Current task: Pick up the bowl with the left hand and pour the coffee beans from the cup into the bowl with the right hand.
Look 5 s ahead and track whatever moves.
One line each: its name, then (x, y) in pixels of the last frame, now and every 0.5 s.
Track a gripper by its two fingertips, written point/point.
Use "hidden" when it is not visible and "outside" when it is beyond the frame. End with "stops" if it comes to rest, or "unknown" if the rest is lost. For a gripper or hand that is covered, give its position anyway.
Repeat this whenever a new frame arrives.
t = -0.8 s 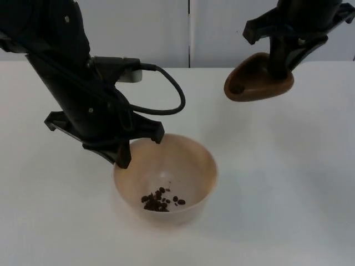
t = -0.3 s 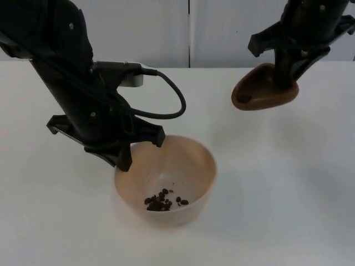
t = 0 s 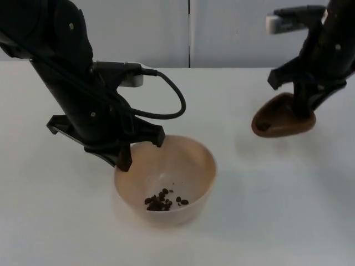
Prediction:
brown triangular wooden cup: (283, 116) (295, 147) (302, 166) stops
robot's left gripper: (127, 168)/(127, 168) (127, 167)/(128, 167) (127, 167)/(128, 168) (114, 172)/(140, 176) (107, 166)/(149, 172) (106, 94)/(152, 97) (93, 25)/(145, 22) outside outside outside outside
robot's right gripper: (298, 113)/(304, 112) (317, 162)/(323, 161) (316, 164)/(322, 163) (302, 163)/(331, 160) (304, 163)/(336, 159) (324, 74)/outside outside outside outside outside outside

